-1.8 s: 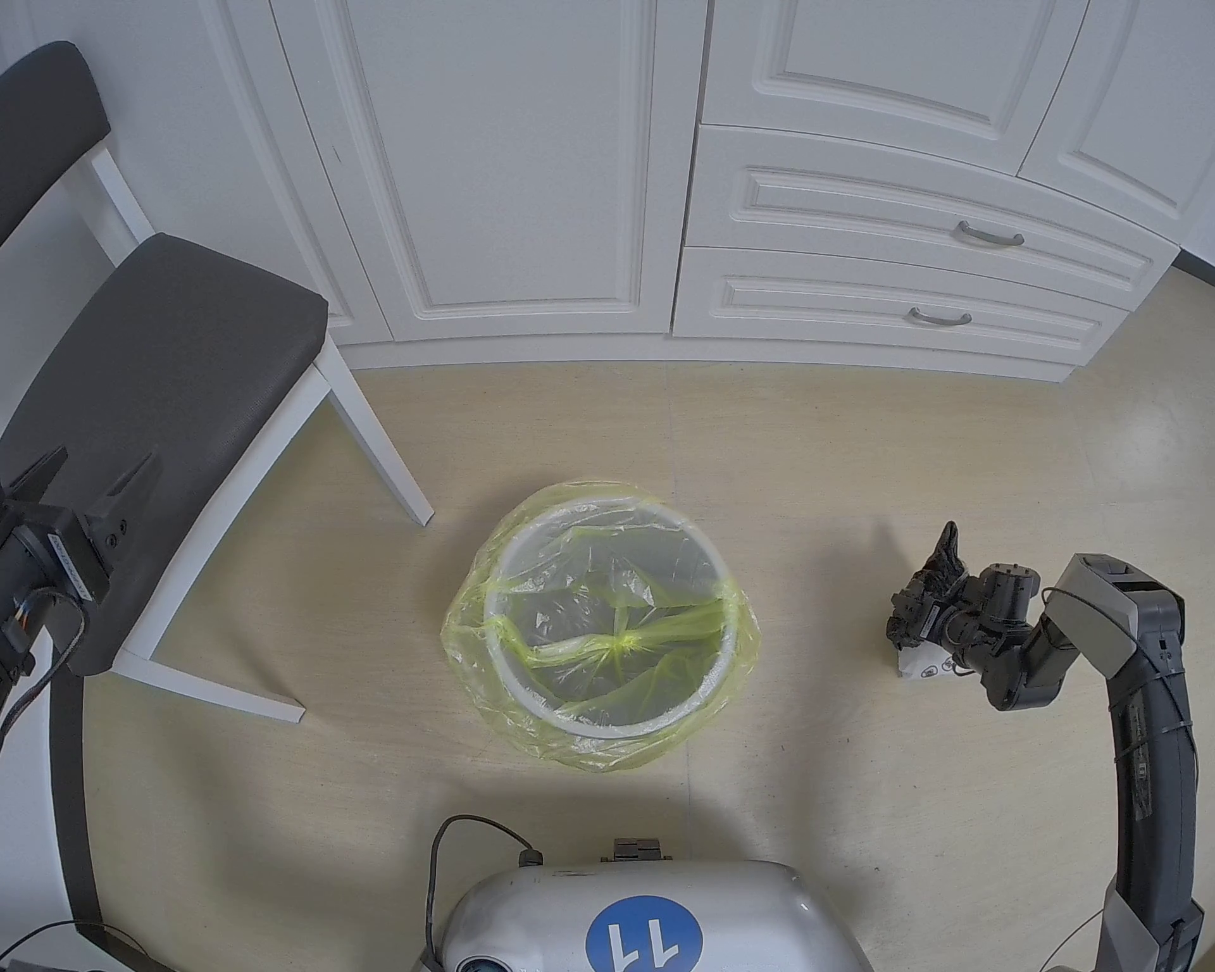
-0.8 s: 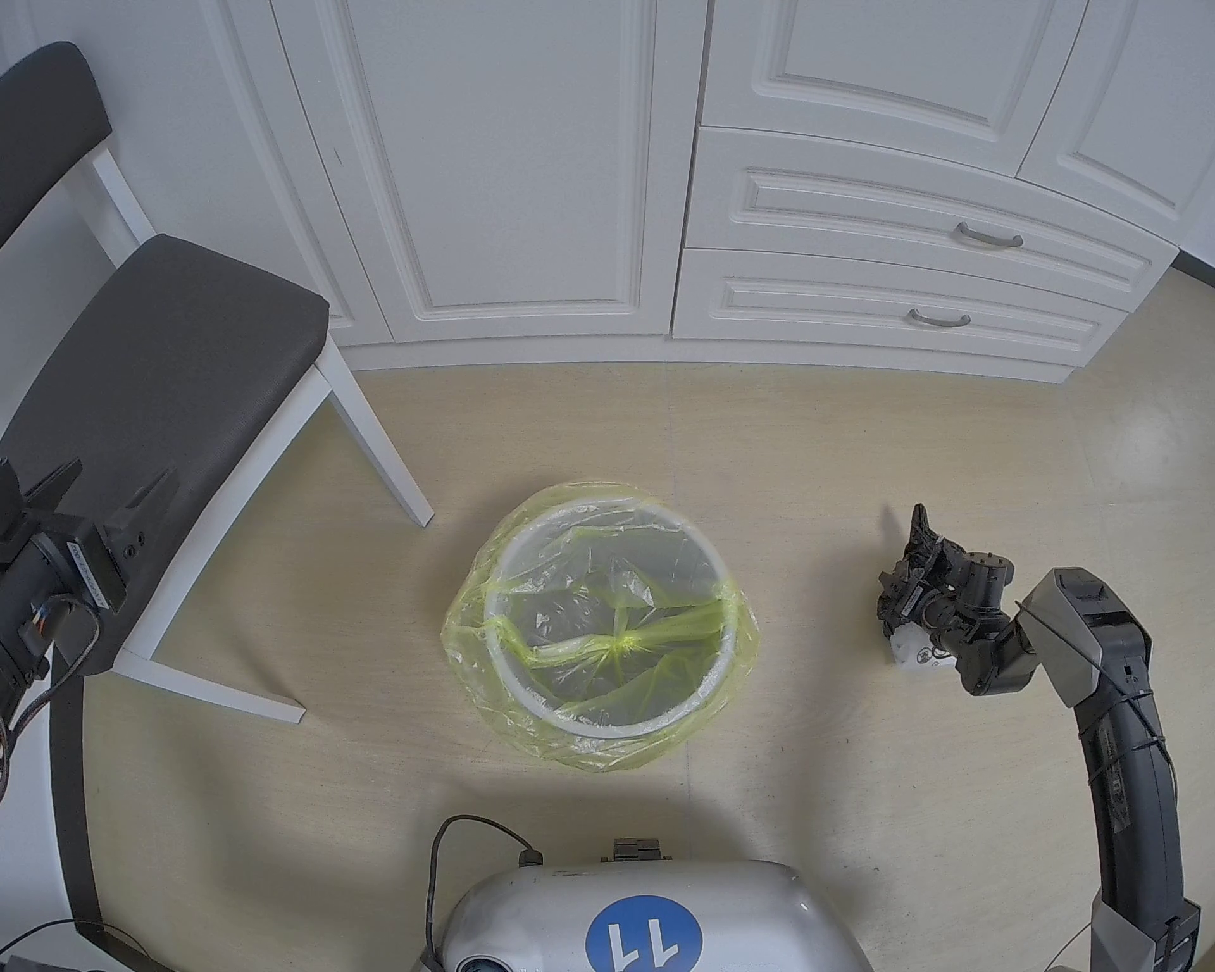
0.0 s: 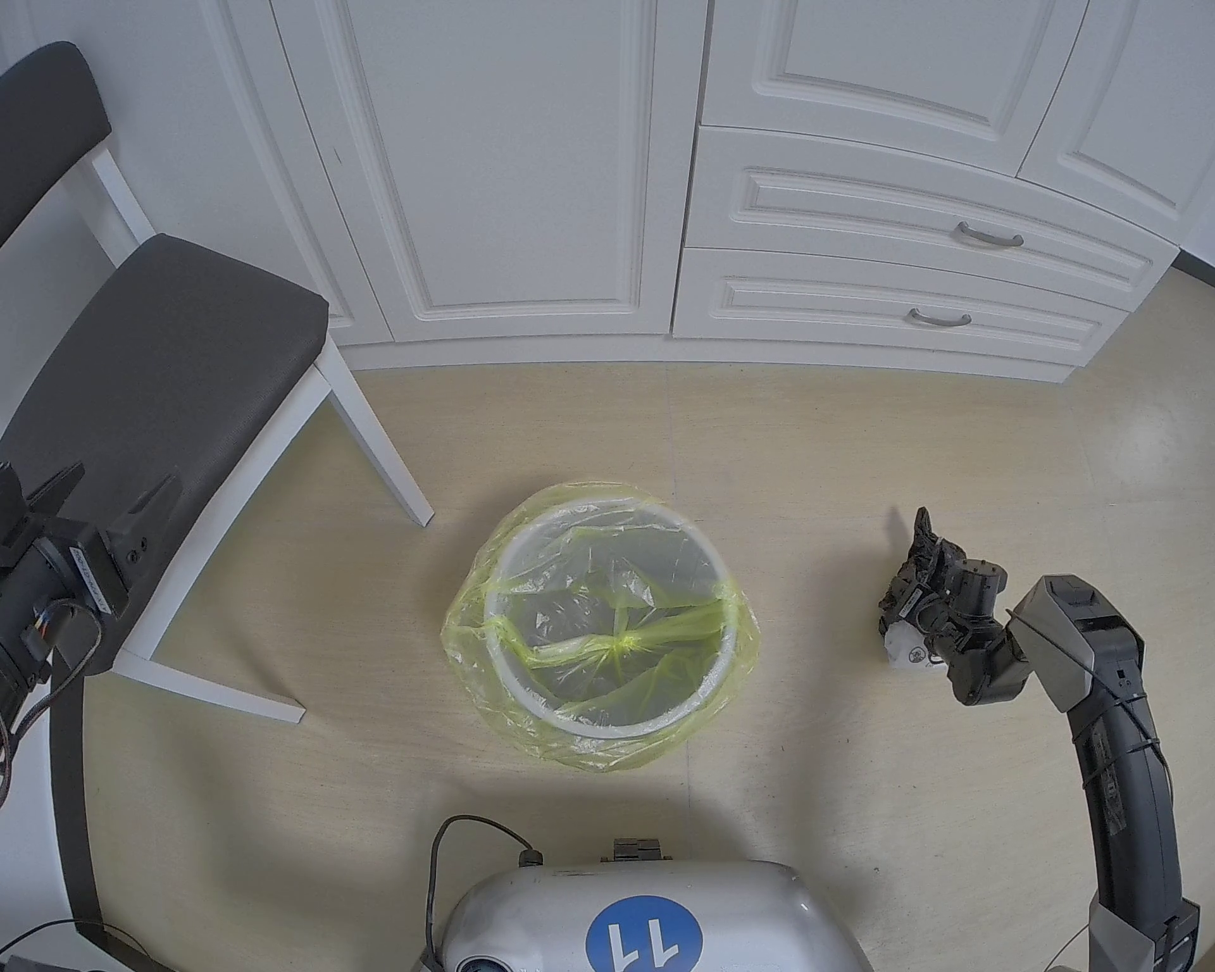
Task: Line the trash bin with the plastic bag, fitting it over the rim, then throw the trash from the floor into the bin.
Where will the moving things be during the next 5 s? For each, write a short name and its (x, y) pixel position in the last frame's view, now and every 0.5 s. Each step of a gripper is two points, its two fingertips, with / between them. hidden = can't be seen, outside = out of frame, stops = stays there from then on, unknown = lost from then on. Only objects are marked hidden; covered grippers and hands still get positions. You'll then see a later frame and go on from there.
crumpled black and white plastic trash: (921, 596) (930, 600) (940, 605) (928, 580) (903, 563) (875, 569) (850, 592) (850, 577) (767, 578) (683, 578) (600, 579)
robot's left gripper: (80, 471)/(173, 477) (76, 467)/(168, 472) (73, 465)/(165, 470) (63, 455)/(153, 460) outside/(94, 432) outside/(22, 435) outside/(3, 422) outside/(7, 412) outside/(28, 462) (7, 502)/(96, 533) (24, 600)/(106, 608)
robot's right gripper: (895, 588)/(926, 607) (907, 588)/(917, 595) (914, 607)/(925, 612) (891, 577)/(904, 579) (862, 561)/(877, 561) (830, 573)/(846, 571) (802, 602)/(819, 598) (802, 586)/(820, 583) (771, 490)/(791, 482) (744, 470)/(765, 463) (552, 597)/(569, 584)

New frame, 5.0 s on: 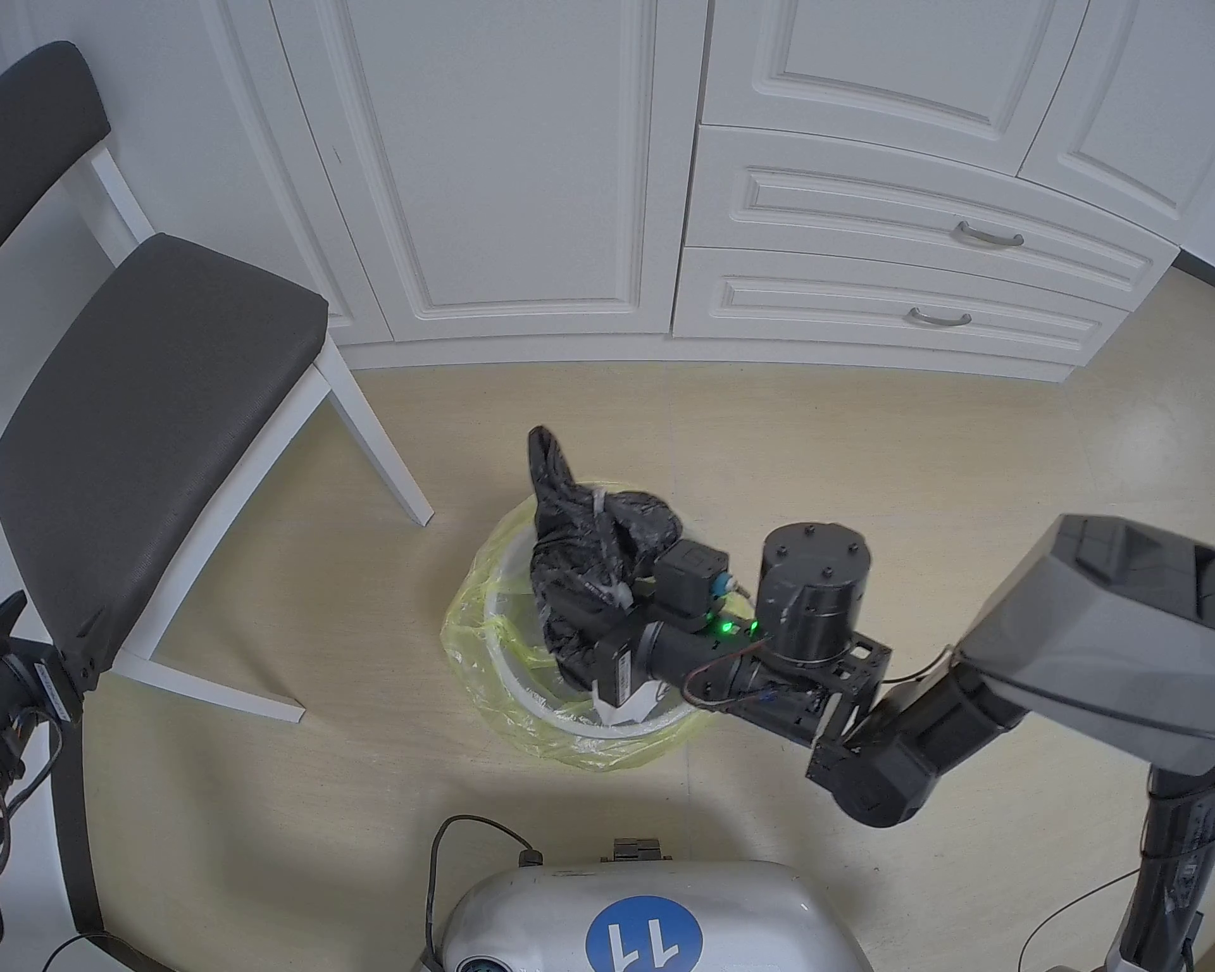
crumpled black and white plastic trash: (600, 579) (597, 570) (592, 563) (592, 518) (567, 541) (536, 585) (542, 582) (573, 550) (603, 517) (598, 549) (584, 596)
yellow plastic bin liner: (602, 625) (602, 625) (602, 625) (582, 614) (576, 614) (574, 617) (576, 618) (581, 617) (586, 615) (591, 614) (597, 614)
robot's left gripper: (24, 600)/(106, 608) (35, 654)/(117, 661) (15, 638)/(97, 646) (5, 627)/(88, 638) (4, 629)/(88, 641) (4, 630)/(88, 643) (5, 636)/(90, 650) (6, 640)/(91, 654) (8, 646)/(93, 661) stops
robot's right gripper: (552, 597)/(569, 584) (540, 583)/(554, 574) (548, 574)/(561, 566) (554, 506)/(569, 501) (546, 564)/(560, 557) (477, 604)/(493, 591) (509, 585)/(523, 573) (551, 527)/(566, 521) (565, 512)/(580, 511) (557, 506)/(582, 505) (524, 535)/(607, 528)

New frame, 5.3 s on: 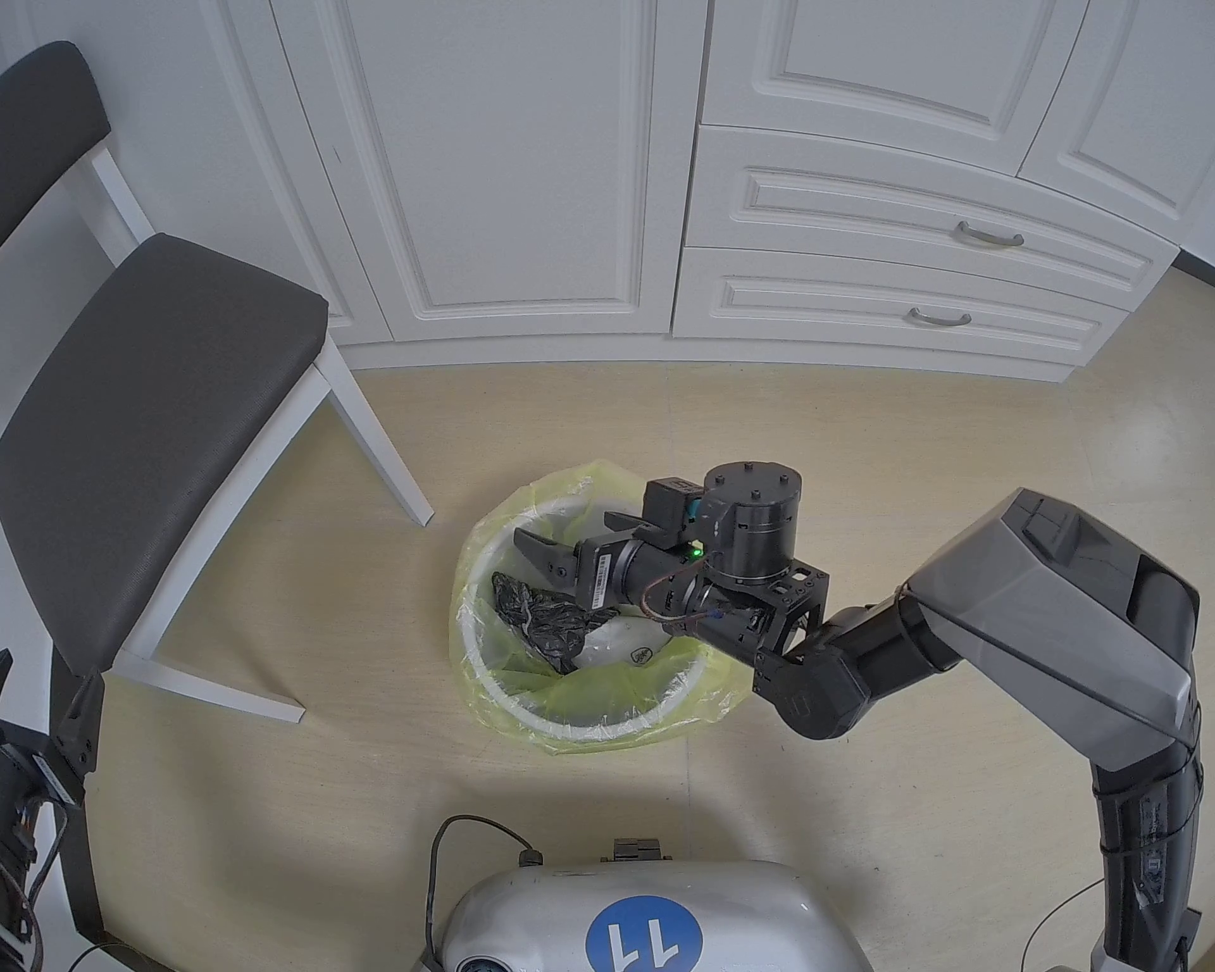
crumpled black and white plastic trash: (575, 625) (575, 625) (575, 625) (575, 626) (575, 626) (575, 627) (575, 628) (575, 624) (575, 609) (578, 601) (581, 592)
robot's left gripper: (9, 659)/(95, 675) (10, 662)/(95, 678) (10, 663)/(96, 680) (10, 664)/(96, 681) (14, 672)/(101, 690) (13, 673)/(100, 691) stops
robot's right gripper: (521, 540)/(607, 523) (622, 515)/(701, 494) (632, 499)/(697, 500) (660, 488)/(664, 488) (616, 497)/(686, 502) (626, 508)/(666, 510) (646, 492)/(649, 492) (656, 463)/(659, 464) (678, 493)/(681, 494) (688, 516)/(691, 517) (697, 532)/(700, 534)

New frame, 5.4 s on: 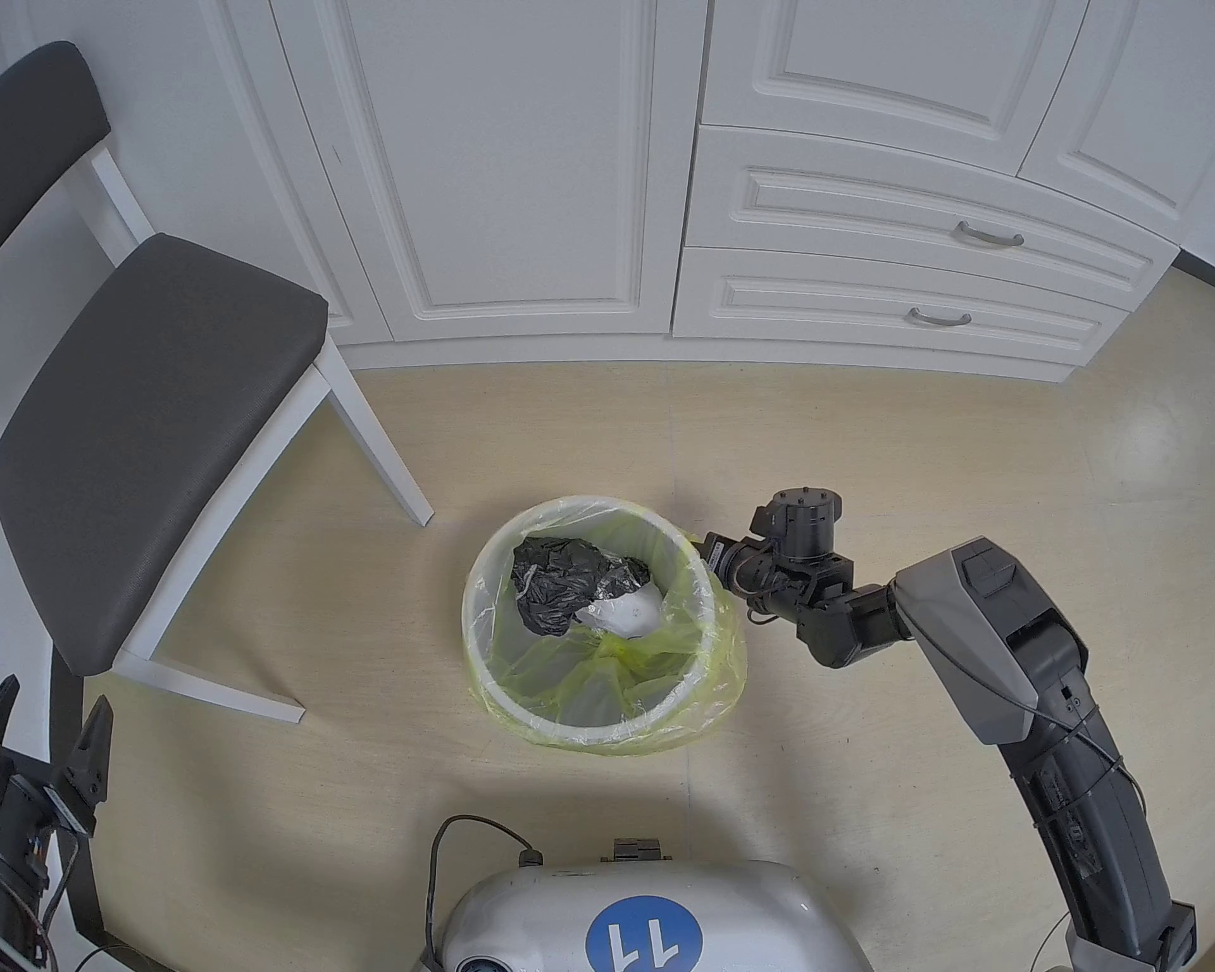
robot's left gripper: (16, 684)/(103, 703) (12, 687)/(100, 706) (15, 692)/(102, 711) (23, 703)/(111, 724) (46, 705)/(134, 733) (78, 718)/(166, 758) (63, 729)/(146, 778) outside/(41, 715) outside outside/(29, 781) (60, 817)/(151, 871)
robot's right gripper: (690, 552)/(693, 553) (695, 566)/(698, 567) (672, 565)/(718, 578) (715, 557)/(766, 580) (799, 524)/(839, 562) (909, 493)/(966, 522) (972, 479)/(1047, 488) outside outside outside (1206, 757)/outside

